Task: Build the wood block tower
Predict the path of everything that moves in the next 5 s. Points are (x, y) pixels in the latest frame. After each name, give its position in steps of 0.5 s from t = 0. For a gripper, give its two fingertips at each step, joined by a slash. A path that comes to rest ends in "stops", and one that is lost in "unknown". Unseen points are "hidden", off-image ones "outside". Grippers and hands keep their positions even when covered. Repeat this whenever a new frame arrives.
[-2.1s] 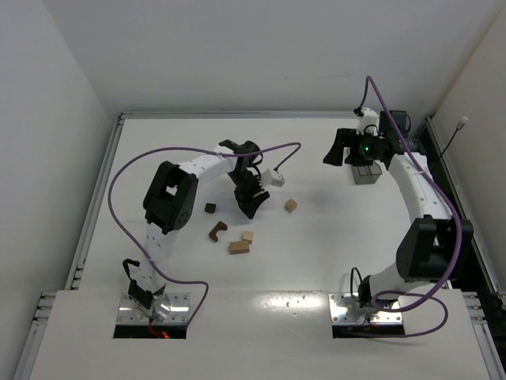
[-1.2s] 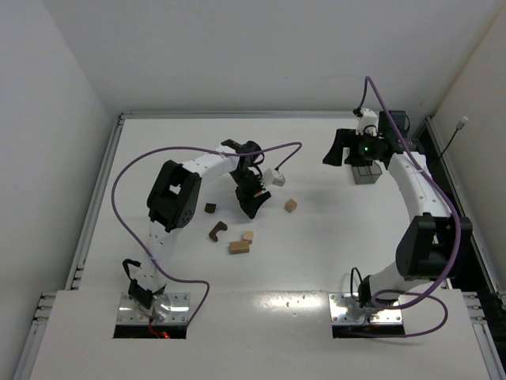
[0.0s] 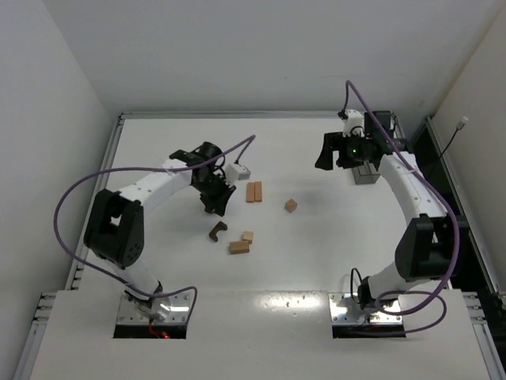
light wooden cube: (291, 205) (291, 205) (291, 205) (291, 205) (289, 195) (278, 170) (262, 176) (256, 178) (255, 180) (255, 182) (255, 184)
robot's left gripper: (225, 215)/(225, 215) (180, 192)/(203, 194) (170, 192)/(193, 192) (170, 191)/(193, 190) (169, 191)/(192, 191) (166, 194)/(190, 193) stops
robot's right gripper: (315, 165)/(332, 162) (285, 184)/(301, 176) (287, 203)/(298, 195) (287, 210)/(294, 204) (285, 191)/(289, 188) (277, 171)/(282, 171) (258, 175)/(263, 175) (254, 185)/(259, 185) (252, 181)/(257, 181) (253, 182)/(258, 182) (253, 185)/(258, 185)

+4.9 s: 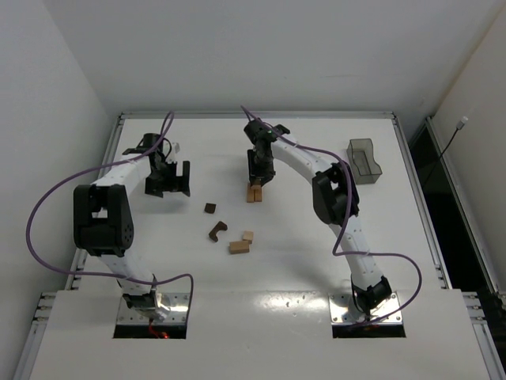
light wooden cube: (247, 237) (247, 237) (247, 237) (247, 237) (247, 237) hidden (247, 237) (248, 237) (250, 229) (251, 213) (249, 199)
robot's left gripper: (166, 196)/(189, 195) (166, 196)/(190, 195) (169, 195)/(192, 194) (186, 197)/(208, 203) (232, 215)/(242, 226) (243, 228)/(251, 241) (246, 228)/(255, 239) (248, 234)/(256, 241) (249, 233)/(254, 238) (252, 209)/(258, 214) (243, 197)/(250, 201)
robot's right gripper: (253, 185)/(258, 185) (249, 185)/(261, 185) (240, 187)/(255, 184) (273, 181)/(284, 175) (333, 169)/(341, 166) (350, 174)/(358, 173) (350, 174)/(359, 173) (350, 174)/(359, 173) (351, 174)/(360, 173) (348, 176)/(357, 175) (346, 176)/(355, 175)

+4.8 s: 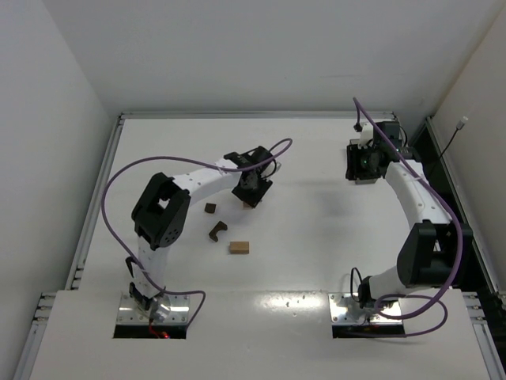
light wooden cube: (248, 203) (249, 192) (252, 193) (252, 193) (251, 192) (251, 192) hidden hidden hidden hidden hidden
robot's left gripper: (246, 201)/(252, 206) (248, 191)/(254, 194) (251, 192)/(257, 195) (250, 191)/(257, 195) (249, 187)/(256, 191) (247, 198)/(250, 201) (245, 207)/(246, 208) (246, 204)/(248, 210) (247, 203)/(250, 211) (247, 201)/(250, 211) (251, 204)/(251, 205)

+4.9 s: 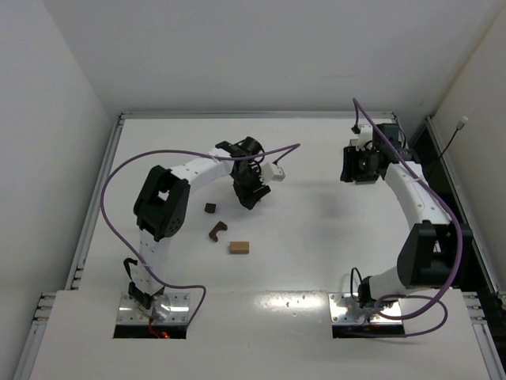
robot's left gripper: (249, 200)/(252, 207) (247, 211)/(247, 211) (252, 203)/(254, 208) (253, 201)/(255, 209) (253, 201)/(256, 210) (257, 207)/(257, 207) (224, 182)/(224, 182) (157, 182)/(180, 178) (157, 188)/(181, 184) stops
robot's right gripper: (342, 178)/(351, 177) (341, 178)/(351, 177) (341, 178)/(351, 177) (341, 178)/(351, 177) (341, 178)/(351, 177) (341, 178)/(350, 178) (317, 185)/(324, 180) (262, 224)/(263, 208) (246, 247)/(246, 231) (235, 255)/(235, 240) (239, 254)/(239, 249)

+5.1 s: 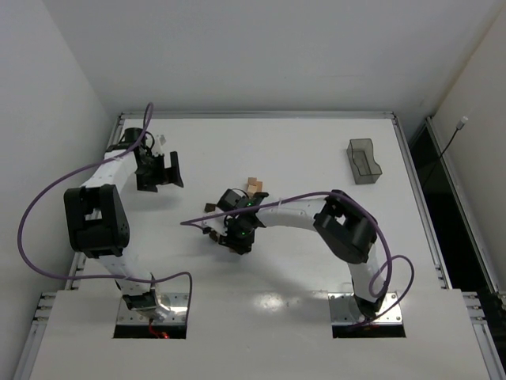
tan rectangular wooden block: (239, 247) (272, 173) (266, 175) (260, 179) (254, 182) stops
robot's left gripper: (160, 190)/(183, 185) (160, 187)/(184, 184) (161, 185)/(185, 183) (161, 188)/(186, 186) (161, 188)/(186, 185) (162, 188)/(186, 185) (163, 186)/(187, 184) (163, 183)/(187, 181) (165, 184)/(190, 183) (196, 208)/(218, 218) (206, 220)/(218, 229)
robot's right gripper: (240, 252)/(240, 247) (267, 175)/(273, 173) (255, 161)/(261, 162) (249, 179)/(256, 179) (250, 183)/(256, 184) (247, 183)/(253, 183) (248, 183)/(253, 183) (246, 183)/(255, 184) (243, 181)/(261, 179) (272, 159)/(293, 151) (308, 166)/(328, 159)

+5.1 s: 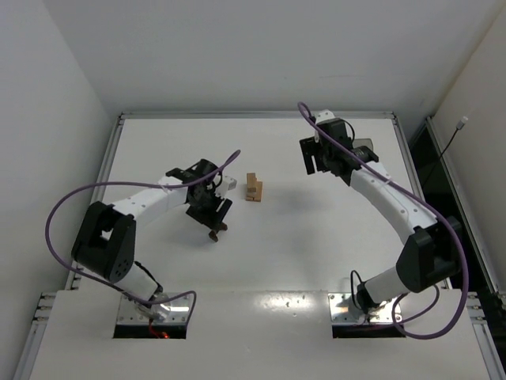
dark brown arch block: (217, 230) (217, 230) (217, 229) (218, 224) (224, 213) (224, 209) (229, 201) (230, 203) (230, 203) stops
robot's left gripper: (207, 224)/(218, 231) (210, 228)/(218, 233) (215, 231)/(219, 233) (218, 222)/(219, 223) (222, 212)/(222, 213) (223, 208)/(223, 208) (230, 201)/(230, 202) (229, 203)/(229, 203) (231, 203)/(231, 204) (232, 202)/(232, 203) (235, 201)/(235, 202)
robot's right gripper: (311, 164)/(331, 158) (315, 163)/(336, 158) (314, 165)/(333, 160) (317, 166)/(337, 162) (321, 160)/(333, 158) (285, 197)/(290, 188) (275, 194)/(280, 182) (255, 203)/(260, 186) (247, 213)/(249, 192) (242, 214)/(245, 194) (238, 211)/(241, 193)

